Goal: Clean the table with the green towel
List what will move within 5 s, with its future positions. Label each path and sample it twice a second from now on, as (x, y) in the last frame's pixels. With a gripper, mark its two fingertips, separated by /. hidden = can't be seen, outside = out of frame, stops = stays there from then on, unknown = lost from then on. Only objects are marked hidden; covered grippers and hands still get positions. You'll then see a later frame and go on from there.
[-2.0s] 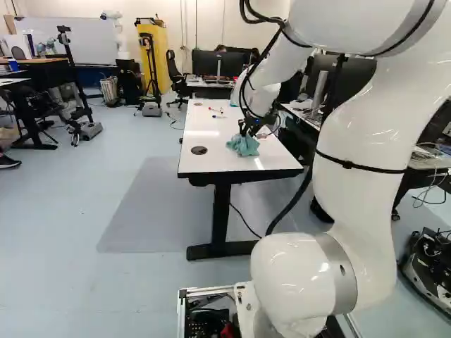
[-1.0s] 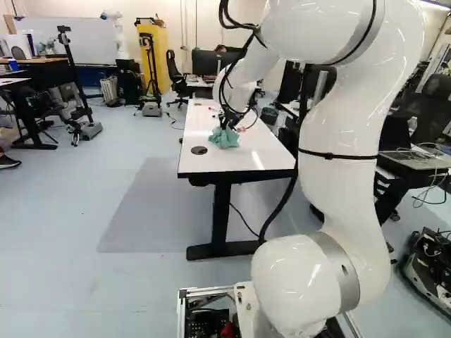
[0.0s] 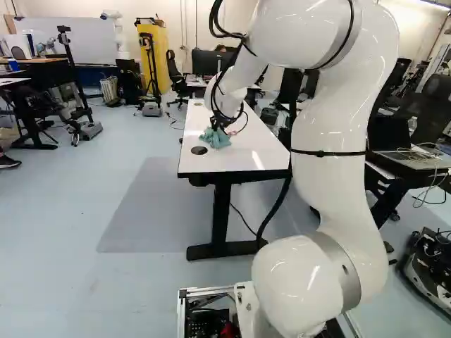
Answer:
robot's right gripper: (215, 132)/(218, 132) (214, 136)/(217, 136) (214, 137)/(217, 137) (214, 138)/(217, 138) (214, 138)/(217, 138) (212, 137)/(215, 136) (205, 138)/(208, 137) (209, 141)/(212, 141) (218, 141)/(221, 141) (219, 137)/(222, 137) (211, 135)/(215, 135)

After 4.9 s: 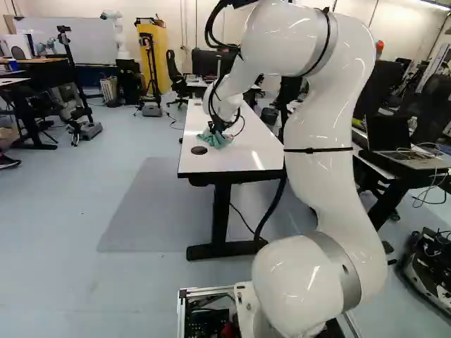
green towel: (215, 138) (209, 138) (205, 139) (212, 141) (217, 139) (216, 137) (218, 138) (220, 143) (223, 148) (225, 154) (223, 148)
robot's right gripper: (213, 135)/(216, 135) (204, 134)/(207, 134) (204, 138)/(207, 137) (213, 139)/(216, 139) (218, 137)/(222, 137) (216, 134)/(219, 134) (217, 135)/(220, 135) (219, 138)/(223, 138) (222, 144)/(226, 143) (224, 149)/(228, 149) (222, 143)/(225, 143)

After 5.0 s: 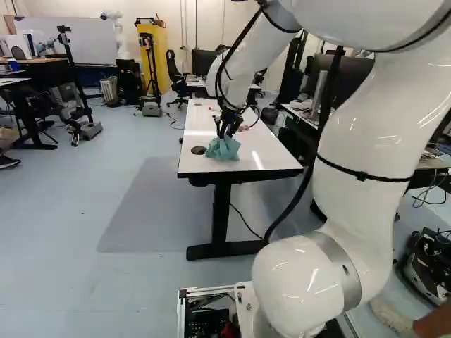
green towel: (223, 148) (219, 141) (216, 135) (213, 128) (213, 134) (214, 135) (213, 137) (213, 139) stops
robot's right gripper: (222, 143)/(225, 143) (216, 133)/(219, 132) (213, 124)/(217, 124) (212, 123)/(216, 123) (212, 128)/(215, 128) (214, 129)/(218, 128) (214, 132)/(217, 132) (214, 133)/(217, 133) (215, 138)/(218, 137) stops

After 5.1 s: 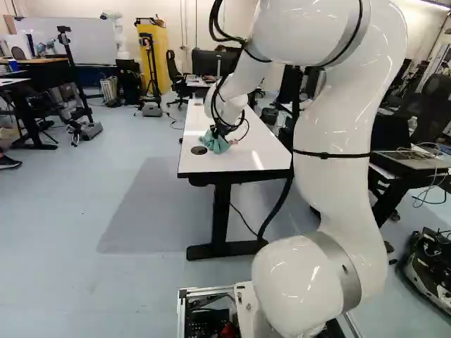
green towel: (214, 142) (209, 140) (205, 140) (207, 143) (214, 144) (219, 142) (214, 139) (207, 139) (213, 141) (218, 143) (221, 142)
robot's right gripper: (215, 140)/(219, 140) (209, 138)/(213, 137) (202, 139)/(206, 139) (207, 143)/(210, 142) (216, 144)/(220, 143) (220, 140)/(223, 140) (214, 137)/(217, 137) (207, 139)/(210, 138) (211, 142)/(215, 142) (220, 142)/(224, 142) (221, 139)/(225, 139)

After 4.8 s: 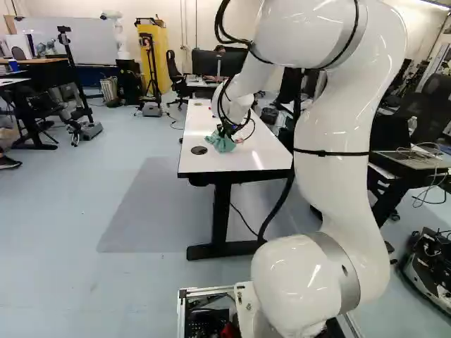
green towel: (221, 142) (222, 142) (223, 143) (227, 147) (232, 151) (233, 150) (241, 149) (251, 149) (261, 150) (270, 149) (276, 148)
robot's right gripper: (222, 140)/(225, 140) (222, 138)/(225, 138) (224, 139)/(227, 139) (227, 142)/(230, 142) (231, 147)/(235, 147) (231, 144)/(235, 144) (238, 144)/(242, 144) (249, 144)/(253, 144) (259, 144)/(263, 144) (269, 143)/(274, 144) (277, 142)/(281, 142)

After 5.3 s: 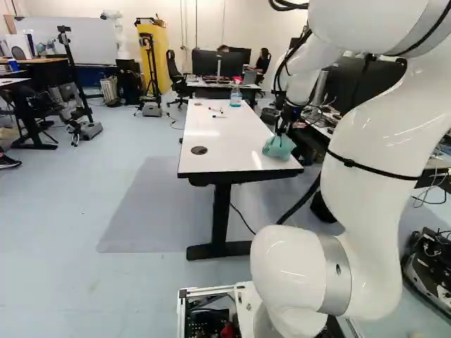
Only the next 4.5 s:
green towel: (279, 147) (278, 157) (278, 157) (278, 157) (278, 157) (278, 157) (278, 157) (278, 157) (278, 157) hidden
robot's right gripper: (278, 142)/(282, 142) (270, 139)/(291, 141) (267, 137)/(295, 140) (266, 138)/(294, 141) (262, 139)/(289, 141) (256, 141)/(283, 143) (248, 143)/(276, 145) (241, 146)/(269, 148) (236, 150)/(265, 150) (233, 152)/(263, 152)

